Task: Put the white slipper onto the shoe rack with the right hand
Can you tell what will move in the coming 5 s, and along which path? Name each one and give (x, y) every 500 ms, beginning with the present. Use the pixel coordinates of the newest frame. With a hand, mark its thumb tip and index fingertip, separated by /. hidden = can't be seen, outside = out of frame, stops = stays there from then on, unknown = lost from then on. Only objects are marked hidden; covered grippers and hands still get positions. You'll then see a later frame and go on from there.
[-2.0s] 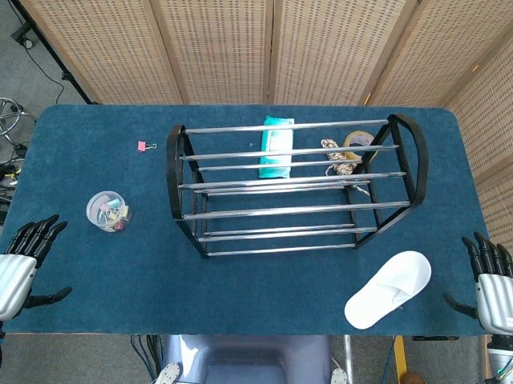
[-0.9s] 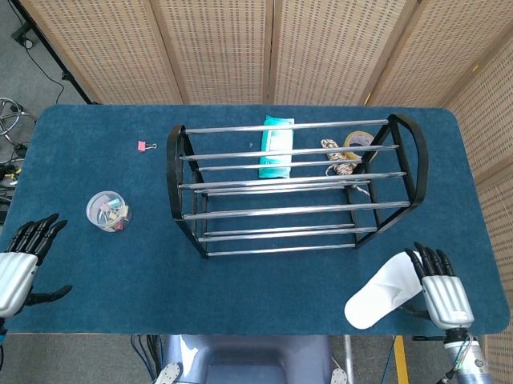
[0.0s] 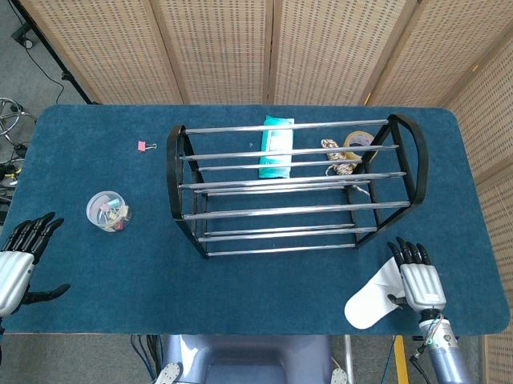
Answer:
white slipper: (388, 290) (390, 291) (399, 298) (399, 298) (395, 296) (376, 296) (349, 294) (328, 285) (315, 279) (308, 273) (308, 266)
right robot hand: (389, 296)/(389, 243) (400, 295)/(402, 242) (414, 296)/(416, 246) (409, 294)/(409, 268) (406, 290)/(406, 276) (386, 290)/(385, 279) (357, 287)/(353, 275) (334, 279)/(330, 268) (318, 272)/(314, 261) (308, 263)/(305, 255) (305, 254)/(305, 246)

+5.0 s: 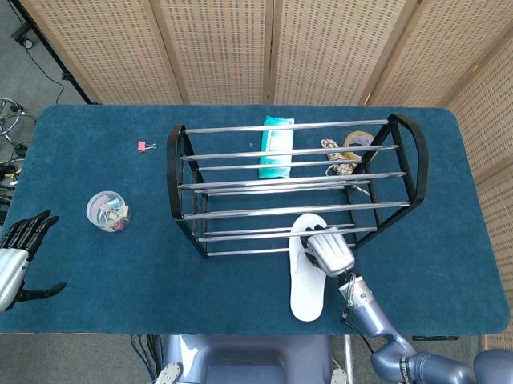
white slipper: (308, 266) (306, 256) (301, 249) (301, 243) (300, 236) (298, 227) (297, 221) stops
left robot hand: (65, 285)/(59, 218) (66, 283)/(59, 216) (66, 283)/(59, 216) (67, 282)/(59, 216) (67, 280)/(60, 214) (69, 279)/(64, 215) (71, 279)/(65, 215) (70, 280)/(64, 215) (71, 281)/(65, 216) (72, 284)/(68, 219) (75, 287)/(73, 222)
right robot hand: (305, 254)/(305, 246) (306, 242)/(305, 233) (304, 237)/(302, 228) (304, 233)/(301, 222) (302, 222)/(301, 213) (301, 215)/(300, 204) (303, 214)/(298, 198) (301, 216)/(294, 198) (300, 232)/(290, 210) (309, 259)/(297, 240) (331, 275)/(317, 262)

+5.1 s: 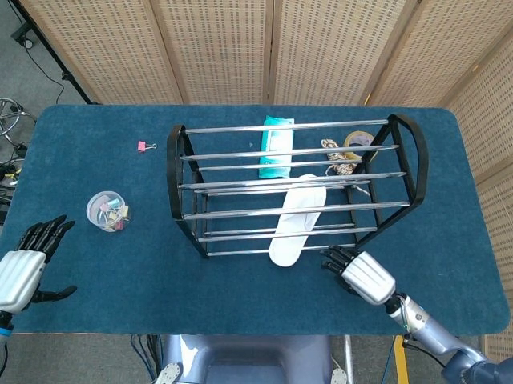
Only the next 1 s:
right robot hand: (337, 277)/(322, 266) (400, 280)/(388, 266) (461, 288)/(459, 239)

